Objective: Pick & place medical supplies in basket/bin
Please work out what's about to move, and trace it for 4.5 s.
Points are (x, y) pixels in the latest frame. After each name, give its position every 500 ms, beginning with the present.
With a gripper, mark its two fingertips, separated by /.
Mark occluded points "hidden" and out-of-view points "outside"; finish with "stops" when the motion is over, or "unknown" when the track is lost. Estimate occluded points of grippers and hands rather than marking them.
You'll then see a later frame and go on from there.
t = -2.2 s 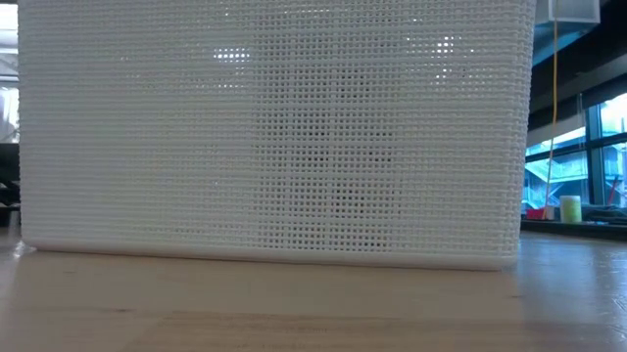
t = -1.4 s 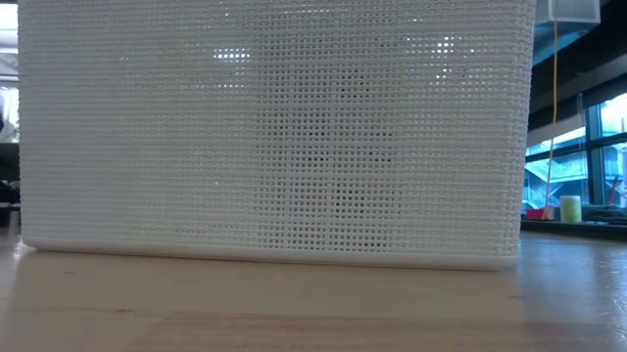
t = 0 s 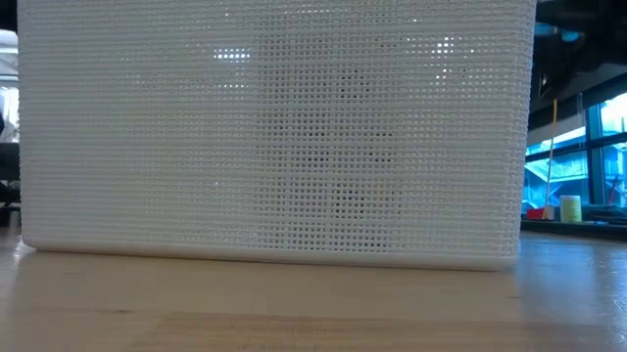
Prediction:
left gripper: (103, 44)/(88, 15) (127, 76)/(116, 42) (143, 88)/(136, 64) (147, 87)/(144, 74) stops
right gripper: (538, 99)/(511, 22) (528, 105)/(505, 29) (514, 112)/(498, 37) (498, 117)/(490, 69) (489, 116)/(486, 96) (488, 115)/(485, 103) stops

